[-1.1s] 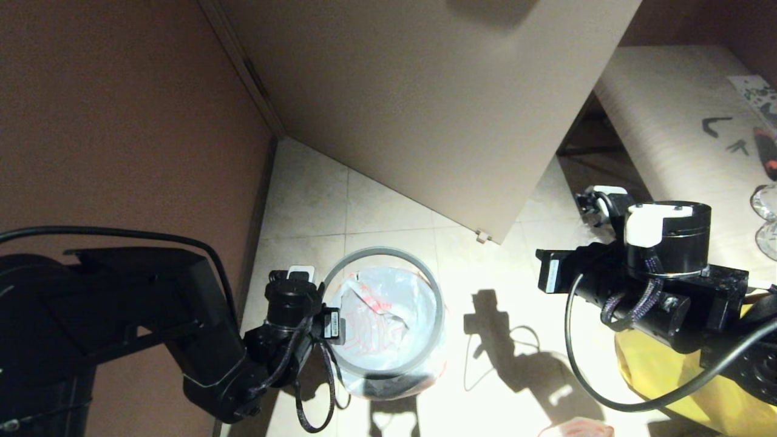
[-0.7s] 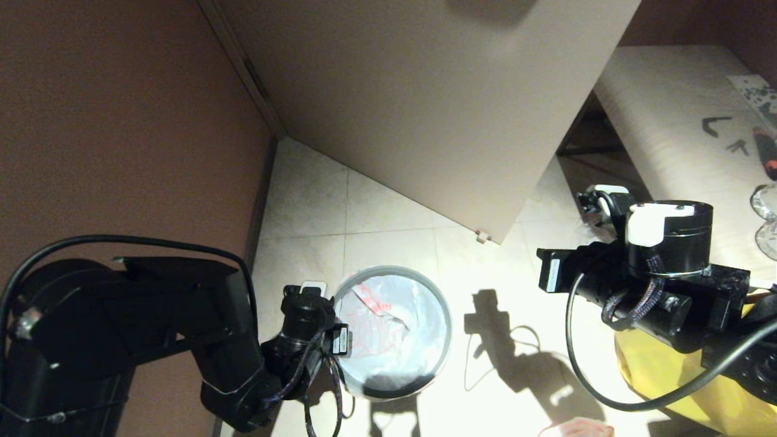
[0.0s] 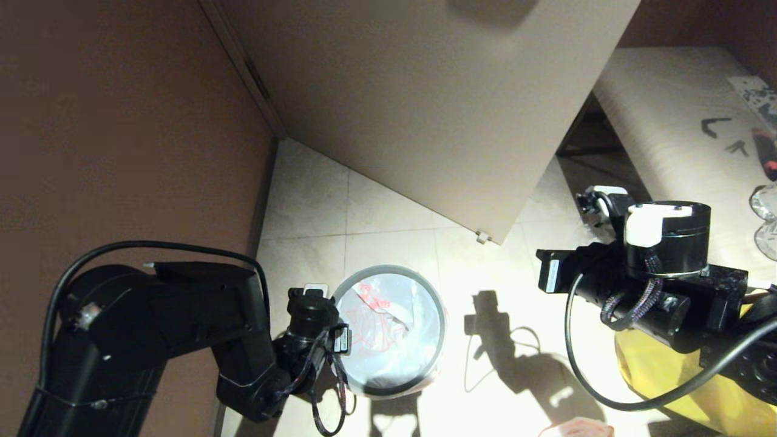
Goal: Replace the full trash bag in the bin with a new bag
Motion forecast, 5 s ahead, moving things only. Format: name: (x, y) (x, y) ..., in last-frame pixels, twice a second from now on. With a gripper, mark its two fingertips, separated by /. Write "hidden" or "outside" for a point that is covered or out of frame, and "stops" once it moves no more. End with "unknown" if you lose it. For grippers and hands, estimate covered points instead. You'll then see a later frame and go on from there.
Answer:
robot's left gripper: (324, 325)/(328, 325) (315, 323)/(334, 323) (302, 316)/(342, 319) (324, 323)/(351, 325) (354, 325)/(354, 325) (353, 329)/(353, 329) (351, 331)/(351, 331) (345, 345)/(346, 345) (348, 348)/(349, 348) (346, 316)/(347, 316) (284, 250)/(285, 250)
robot's right gripper: (541, 250)/(542, 250) (524, 284)/(525, 284) (520, 395)/(521, 394) (520, 283)/(521, 282) (530, 249)/(531, 249) (475, 249)/(476, 249) (436, 277)/(437, 277) (429, 296)/(429, 296) (434, 300)/(435, 300) (458, 260)/(459, 260) (550, 221)/(551, 221)

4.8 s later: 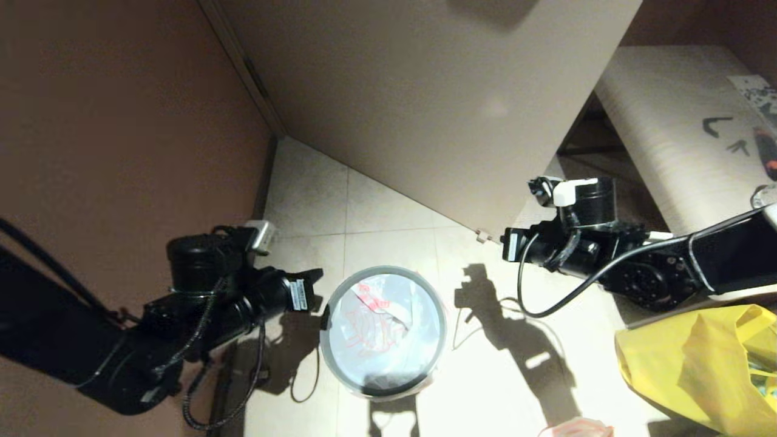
robot's left gripper: (320, 274)/(321, 274) (235, 225)/(236, 225) (130, 191)/(132, 191) outside outside outside outside outside stops
robot's right gripper: (505, 236)/(506, 236) (606, 197)/(608, 197) (693, 184)/(694, 184) outside outside outside outside outside stops

